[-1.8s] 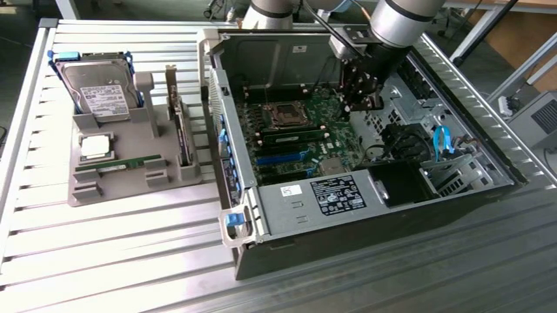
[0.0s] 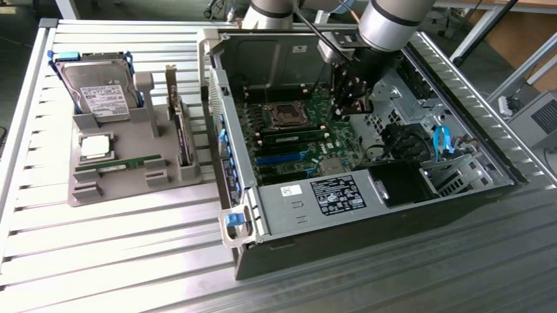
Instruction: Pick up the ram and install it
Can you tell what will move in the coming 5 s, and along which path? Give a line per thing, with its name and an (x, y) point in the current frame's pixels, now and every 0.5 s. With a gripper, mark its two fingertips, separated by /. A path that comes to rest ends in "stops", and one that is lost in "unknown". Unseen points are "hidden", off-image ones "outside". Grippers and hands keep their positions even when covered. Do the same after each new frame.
black robot gripper: (334, 119)/(339, 117) (331, 121)/(337, 120) (329, 123)/(334, 121) (327, 125)/(333, 123) (326, 127)/(331, 125) (325, 128)/(330, 126) (324, 130)/(329, 128) (323, 131)/(328, 130) (324, 130)/(329, 128) (323, 128)/(328, 126) (316, 126)/(321, 125)

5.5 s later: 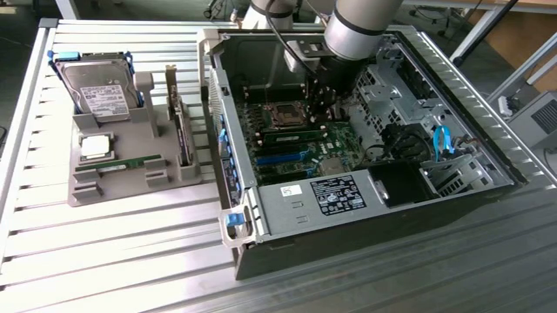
black robot gripper: (309, 125)/(314, 123) (299, 126)/(305, 124) (290, 127)/(295, 125) (280, 128)/(285, 126) (278, 130)/(283, 129) (275, 132)/(280, 130) (274, 134)/(279, 133) (273, 136)/(278, 135) (273, 138)/(278, 136) (273, 136)/(278, 134) (274, 132)/(279, 130)

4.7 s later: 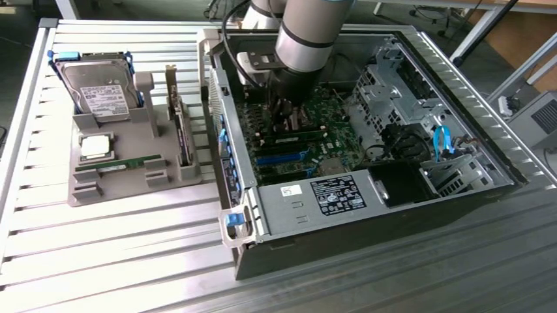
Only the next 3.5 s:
black robot gripper: (273, 135)/(278, 133) (274, 130)/(279, 128) (282, 129)/(287, 127) (296, 127)/(301, 125) (310, 125)/(315, 123) (320, 122)/(325, 121) (328, 119)/(333, 118) (335, 116)/(340, 115)

